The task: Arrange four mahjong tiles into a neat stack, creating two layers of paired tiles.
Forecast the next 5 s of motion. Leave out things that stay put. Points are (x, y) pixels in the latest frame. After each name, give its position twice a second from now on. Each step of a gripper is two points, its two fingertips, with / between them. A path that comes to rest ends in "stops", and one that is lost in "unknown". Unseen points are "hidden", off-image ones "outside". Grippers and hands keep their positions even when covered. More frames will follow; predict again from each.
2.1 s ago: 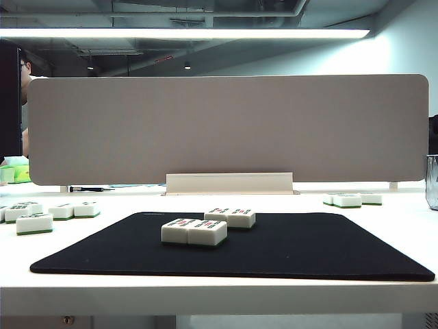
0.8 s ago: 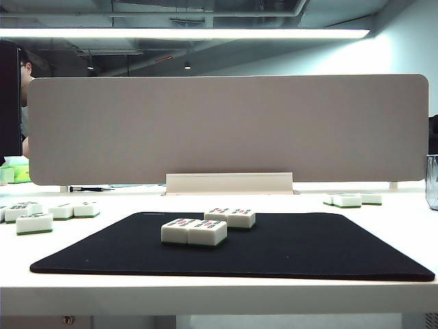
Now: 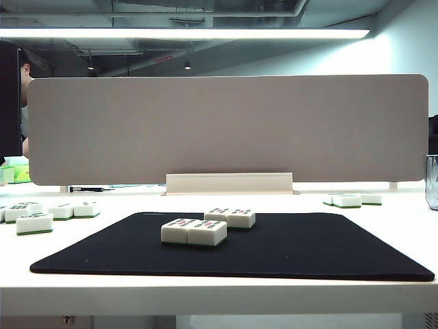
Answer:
robot's left gripper: outside outside outside outside (55, 9)/(57, 7) (158, 61)/(159, 59) (189, 116)/(191, 116) (181, 190)/(196, 186) (177, 200)/(214, 195) (170, 205)/(227, 201) (167, 237)/(227, 234)

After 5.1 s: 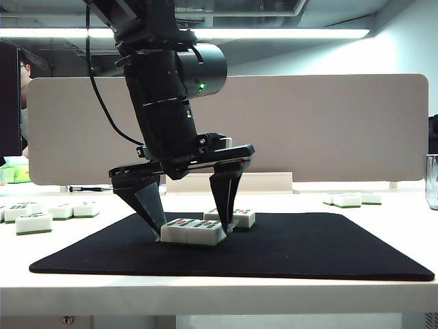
white and green mahjong tile: (181, 232) (178, 232) (191, 223) (208, 169) (215, 177) (219, 197) (219, 202) stops
white and green mahjong tile: (207, 234) (204, 234) (216, 225) (234, 169) (239, 177) (240, 197) (240, 202) (242, 203) stops
robot's left gripper: (167, 237)/(228, 234) (163, 233)/(222, 238) (185, 237)/(229, 243) (208, 173)/(248, 173) (211, 192)/(248, 193) (217, 201)/(254, 203) (216, 205)/(256, 207) (213, 205)/(260, 206) (213, 205)/(259, 207) (212, 205)/(260, 207) (213, 201)/(262, 202)

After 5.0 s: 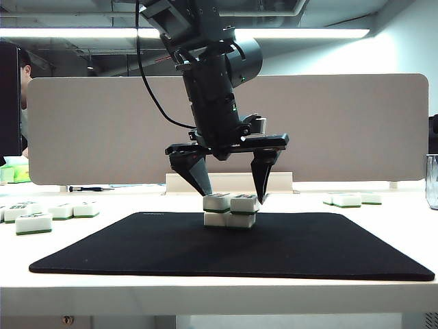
robot's left gripper: (213, 201)/(262, 202) (213, 203)/(255, 205) (210, 203)/(259, 205) (206, 144)/(248, 143) (206, 45)/(209, 45) (193, 9)/(195, 8) outside outside outside outside outside

